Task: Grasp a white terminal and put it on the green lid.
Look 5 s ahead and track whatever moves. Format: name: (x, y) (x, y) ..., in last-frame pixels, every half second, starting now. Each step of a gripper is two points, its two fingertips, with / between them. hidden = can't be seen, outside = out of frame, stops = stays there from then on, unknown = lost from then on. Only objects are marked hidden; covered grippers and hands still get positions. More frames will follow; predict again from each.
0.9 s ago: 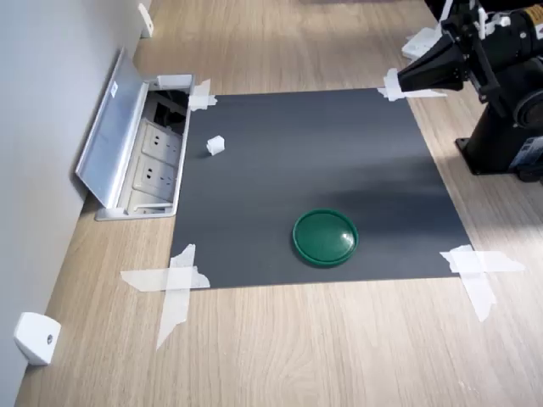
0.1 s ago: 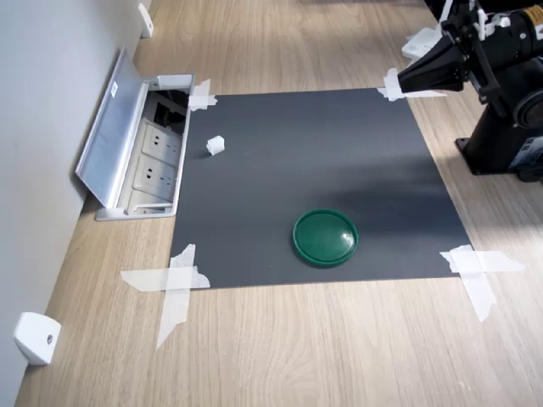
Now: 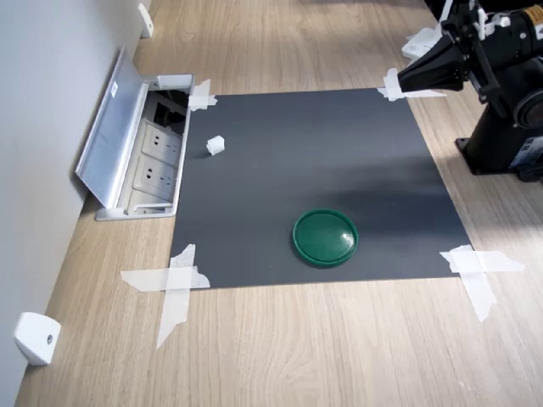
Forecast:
gripper: (399, 88)/(399, 88) (386, 52)/(386, 52) (333, 55)/(333, 55) (287, 71)/(274, 58) (250, 63)/(222, 40) (231, 101)/(208, 81) (222, 131)/(201, 110) (221, 147)/(202, 126) (220, 153)/(200, 132) (226, 157)/(207, 137) (221, 150)/(218, 147)

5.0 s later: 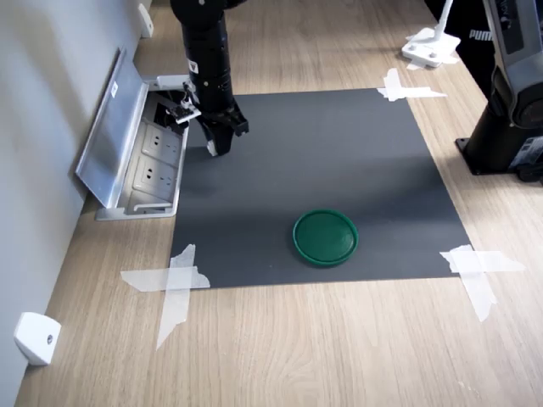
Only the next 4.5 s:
white terminal: (216, 145) (243, 148) (287, 164) (321, 211) (323, 219) (326, 223) stops
gripper: (221, 150)/(218, 147) (229, 139)/(225, 136) (299, 170)/(293, 167) (328, 209)/(322, 206) (330, 217)/(324, 214) (342, 228)/(314, 216) (314, 158)/(296, 143) outside (390, 34)/(390, 34) (393, 83)/(393, 83)

